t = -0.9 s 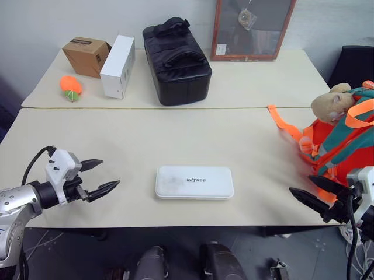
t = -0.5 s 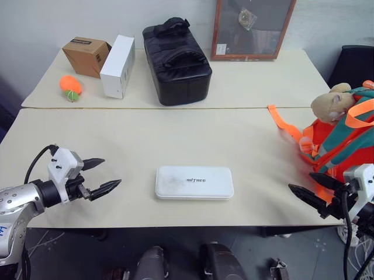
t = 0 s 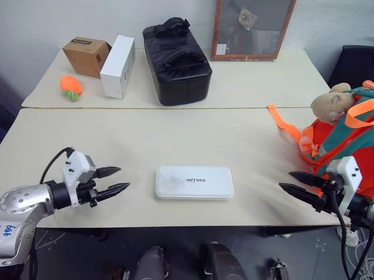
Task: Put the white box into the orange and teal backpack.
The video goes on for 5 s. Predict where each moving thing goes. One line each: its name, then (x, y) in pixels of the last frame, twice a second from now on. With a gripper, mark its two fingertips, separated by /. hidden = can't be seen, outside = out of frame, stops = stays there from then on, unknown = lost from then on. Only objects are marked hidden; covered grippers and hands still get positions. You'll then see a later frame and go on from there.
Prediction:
white flat box: (195, 183) (195, 183) (199, 181) (199, 181) (200, 178) (200, 172) (190, 153) (181, 135) (174, 128) (151, 116) (130, 66)
orange and teal backpack: (349, 145) (349, 145) (349, 145) (349, 145) (349, 145) (349, 145) (349, 145) (349, 145) (349, 140) (332, 130) (264, 126)
beige plush keychain toy: (333, 105) (333, 105) (333, 105) (333, 105) (333, 105) (333, 105) (333, 105) (333, 105) (336, 97) (300, 94) (223, 122)
left gripper: (121, 169)/(130, 184) (151, 183)/(152, 185) (159, 184)/(160, 186) (150, 185)/(154, 185) (177, 181)/(182, 179) (186, 174)/(191, 171) (174, 159)/(178, 155) (168, 144)/(171, 140) (163, 136)/(166, 132) (143, 126)/(146, 121) (123, 81)/(125, 75)
right gripper: (289, 173)/(279, 184) (252, 177)/(252, 179) (238, 175)/(238, 177) (238, 185)/(238, 187) (237, 181)/(237, 183) (237, 182)/(237, 184) (277, 173)/(266, 183) (317, 154)/(311, 158) (316, 130)/(311, 133) (277, 121)/(274, 123) (256, 146)/(252, 150)

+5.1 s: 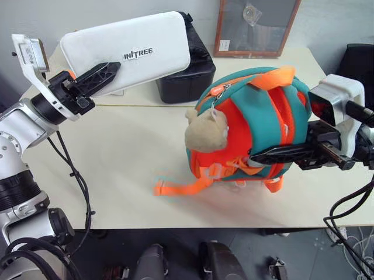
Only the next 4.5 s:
white flat box: (126, 54) (149, 85) (181, 115) (222, 128) hidden hidden hidden hidden hidden hidden
orange and teal backpack: (248, 125) (248, 125) (249, 125) (248, 129) (243, 131) (239, 131) (236, 130) (234, 131) (231, 135) (230, 131)
beige plush keychain toy: (206, 129) (211, 130) (216, 136) (203, 132) (195, 134) (191, 132) (186, 124) (165, 120) (152, 159) (154, 151)
left gripper: (119, 71)/(121, 64) (136, 99)/(139, 95) (168, 122)/(170, 125) (199, 124)/(201, 134) (166, 114)/(171, 139) (174, 111)/(184, 144) (187, 120)/(197, 147) (165, 120)/(172, 134) (154, 158)/(156, 172) (155, 149)/(162, 165)
right gripper: (252, 153)/(249, 157) (252, 153)/(249, 158) (251, 156)/(247, 160) (239, 162)/(236, 167) (227, 165)/(224, 169) (221, 164)/(218, 168) (222, 162)/(219, 166) (228, 163)/(225, 167) (238, 163)/(233, 169) (250, 155)/(241, 169)

